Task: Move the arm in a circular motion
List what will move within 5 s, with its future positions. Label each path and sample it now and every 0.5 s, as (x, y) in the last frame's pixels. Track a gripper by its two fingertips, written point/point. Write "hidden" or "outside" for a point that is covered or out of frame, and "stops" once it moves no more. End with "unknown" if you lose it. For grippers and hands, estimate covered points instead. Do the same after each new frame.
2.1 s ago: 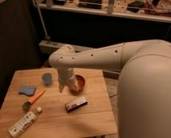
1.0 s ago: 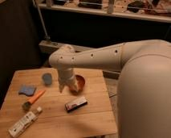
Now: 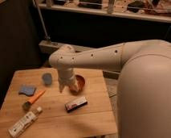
robot gripper: (61, 92)/(77, 91) (61, 92)/(77, 91) (61, 89)/(76, 87) (71, 79)/(86, 77) (82, 68)/(96, 68) (108, 73)/(124, 75) (104, 96)/(122, 97) (73, 106)/(91, 100) (57, 95)/(72, 86) (81, 72)/(94, 67) (109, 72)/(125, 73)

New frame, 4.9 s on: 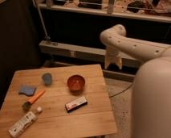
robot gripper: (106, 69)/(121, 69) (123, 88)/(141, 90) (110, 83)/(127, 82) (90, 72)/(105, 68) (70, 61)/(83, 54) (81, 69)/(95, 65) (99, 81)/(117, 83) (108, 97)/(127, 101) (74, 126)/(93, 122) (58, 111)/(74, 103) (47, 84)/(60, 74)

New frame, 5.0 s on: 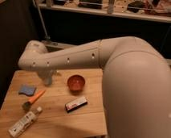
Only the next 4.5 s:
robot gripper: (47, 84)/(60, 74) (75, 55)/(88, 48) (110, 52)/(126, 52) (97, 69)/(113, 68) (85, 85)/(101, 83) (73, 102)/(89, 99) (54, 79)/(68, 71) (67, 66)/(81, 59) (87, 62)/(101, 59) (100, 68)/(116, 67)

